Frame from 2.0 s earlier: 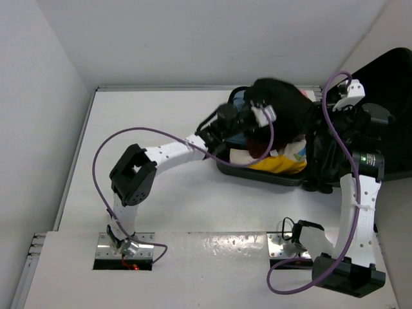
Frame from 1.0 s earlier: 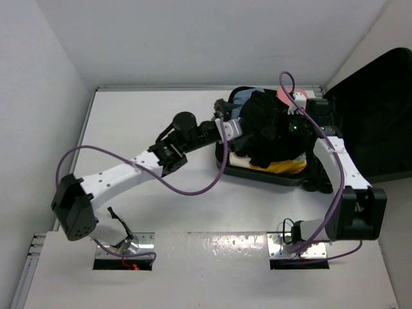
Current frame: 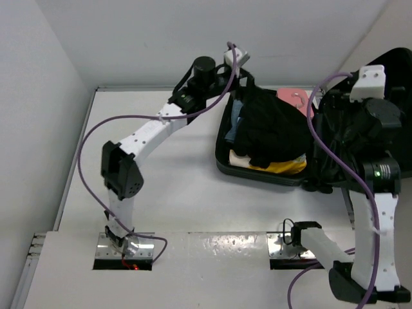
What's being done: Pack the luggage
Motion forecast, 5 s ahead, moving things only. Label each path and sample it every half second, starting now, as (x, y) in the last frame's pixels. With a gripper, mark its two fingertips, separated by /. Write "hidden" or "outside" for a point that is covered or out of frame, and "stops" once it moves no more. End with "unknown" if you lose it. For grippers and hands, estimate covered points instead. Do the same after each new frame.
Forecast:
black hard-shell suitcase: (322, 126) (322, 126) (322, 126) (322, 126) (317, 124) (301, 118) (276, 117) (249, 116) (223, 116) (222, 116) (229, 118)
black garment: (272, 129) (272, 129) (272, 129) (272, 129) (268, 128) (255, 124) hidden hidden hidden hidden hidden
robot's left gripper: (250, 74)/(265, 91) (282, 91)/(294, 107) (267, 78)/(281, 93) (263, 76)/(277, 90) (262, 75)/(276, 88) (232, 69)/(248, 75) (204, 76)/(221, 79) (128, 62)/(150, 56) (131, 91)/(149, 89) (166, 132)/(173, 134) (157, 122)/(171, 124)
robot's right gripper: (348, 101)/(387, 101) (375, 108)/outside (385, 85)/outside (406, 100)/outside outside (385, 92)/(386, 91) (239, 82)/(258, 65) (193, 70)/(217, 51) (297, 75)/(313, 77) (312, 99)/(322, 102) (288, 152)/(291, 152)

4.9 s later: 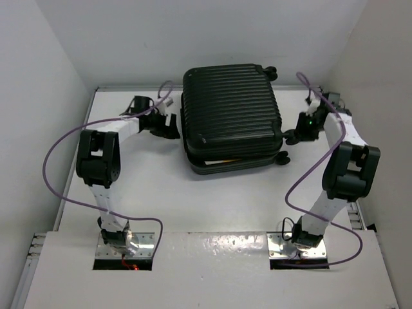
black hard-shell suitcase: (232, 118) (217, 115) (192, 111) (191, 111) (191, 111) (190, 111) (187, 111) (194, 111) stops
robot's left gripper: (166, 132)/(178, 135) (126, 102)/(143, 102) (101, 115)/(120, 112) (100, 122)/(119, 117) (101, 120)/(121, 115) (106, 147)/(124, 140) (124, 142)/(139, 135) (133, 99)/(150, 94) (98, 67)/(121, 67) (164, 119)/(182, 132) (130, 121)/(154, 126)
robot's right gripper: (293, 140)/(296, 140) (269, 159)/(271, 159) (212, 169)/(214, 167) (262, 104)/(276, 98) (273, 104)/(276, 105) (239, 103)/(243, 105) (239, 123)/(241, 124) (228, 168)/(230, 168) (230, 152)/(233, 150) (242, 147)/(250, 144) (234, 159)/(245, 152)

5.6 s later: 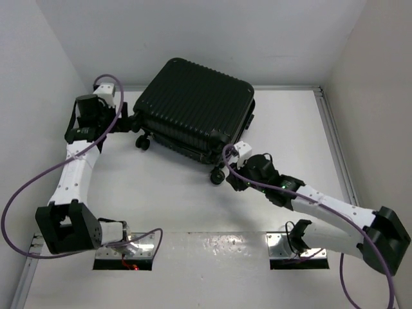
black hard-shell suitcase: (194, 111) (194, 111) (198, 111) (209, 108) (209, 108) (209, 108) (210, 108) (211, 107) (213, 106) stops
robot's left gripper: (101, 120)/(125, 121) (88, 127)/(110, 123) (92, 132)/(114, 129) (99, 132)/(120, 129) (111, 135)/(131, 134) (113, 138)/(133, 137) (115, 138)/(135, 135) (117, 141)/(136, 138) (118, 142)/(137, 139) (121, 142)/(140, 140) (130, 144)/(149, 145)
robot's right gripper: (226, 178)/(230, 176) (197, 188)/(198, 186) (215, 170)/(216, 169) (241, 161)/(247, 156) (240, 165)/(240, 164) (242, 170)/(246, 170) (236, 156)/(244, 156) (233, 149)/(243, 150) (245, 144)/(247, 144) (247, 143)/(248, 143) (251, 162)/(260, 161)

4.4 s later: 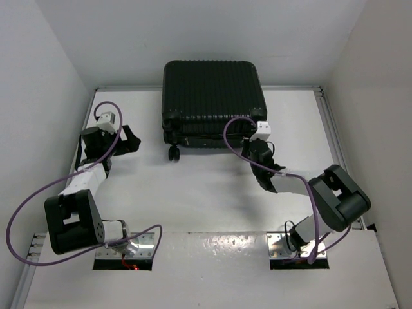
black hard-shell suitcase: (214, 106) (214, 106) (214, 106) (214, 106) (214, 104) (214, 104) (214, 104) (213, 104) (209, 104) (209, 100) (208, 96)
robot's left gripper: (121, 142)/(139, 139) (128, 145)/(147, 145) (132, 142)/(153, 143) (134, 141)/(154, 142) (134, 141)/(155, 142) (155, 128)/(176, 132) (162, 131)/(183, 132) (164, 131)/(176, 132) (156, 123)/(166, 123) (150, 112)/(160, 113) (151, 106)/(161, 108)
robot's right gripper: (246, 141)/(246, 141) (255, 161)/(261, 161) (246, 153)/(254, 153) (242, 143)/(250, 142) (243, 139)/(243, 139) (244, 139)/(244, 139) (244, 139)/(244, 139) (246, 139)/(246, 139) (256, 141)/(256, 141) (260, 130)/(260, 130) (261, 103)/(261, 103)

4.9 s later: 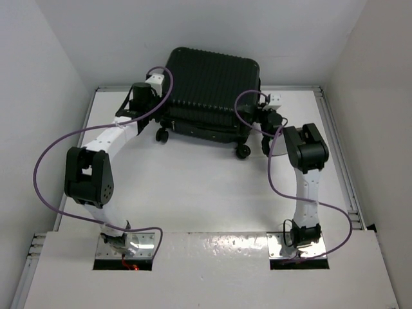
black hard-shell suitcase: (209, 96) (202, 99) (189, 102) (174, 105) (174, 105) (174, 105) (173, 106) (172, 106) (168, 108) stops
robot's left gripper: (151, 106)/(161, 108) (140, 103)/(161, 106) (124, 100)/(145, 108) (152, 144)/(164, 158) (162, 141)/(177, 154) (168, 145)/(176, 152) (157, 144)/(162, 153) (138, 139)/(141, 149) (114, 124)/(116, 135) (114, 128)/(120, 149) (112, 128)/(120, 150)
robot's right gripper: (261, 104)/(261, 104) (262, 98)/(262, 98) (231, 124)/(231, 124) (211, 136)/(211, 136) (213, 134)/(213, 134) (219, 130)/(219, 130) (237, 116)/(237, 116) (238, 126)/(238, 126) (252, 141)/(252, 141) (218, 143)/(226, 138) (210, 152)/(218, 146)

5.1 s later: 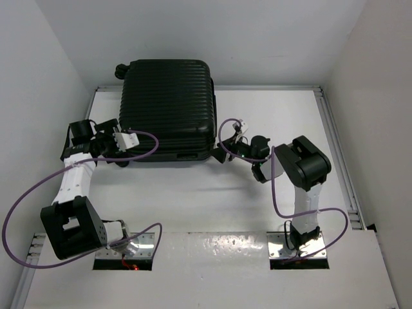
robot's left gripper: (112, 128)/(120, 149) (112, 130)/(120, 151) (112, 131)/(121, 152) (111, 132)/(120, 153) (97, 143)/(109, 163) (89, 148)/(104, 166) (84, 140)/(104, 152) (79, 138)/(103, 147) stops
robot's right gripper: (210, 150)/(218, 144) (213, 147)/(214, 145) (214, 144)/(221, 137) (215, 140)/(215, 140) (214, 136)/(214, 136) (215, 136)/(216, 131) (224, 141)/(225, 136) (218, 144)/(222, 138) (216, 145)/(220, 138) (211, 143)/(213, 138) (211, 140)/(211, 140)

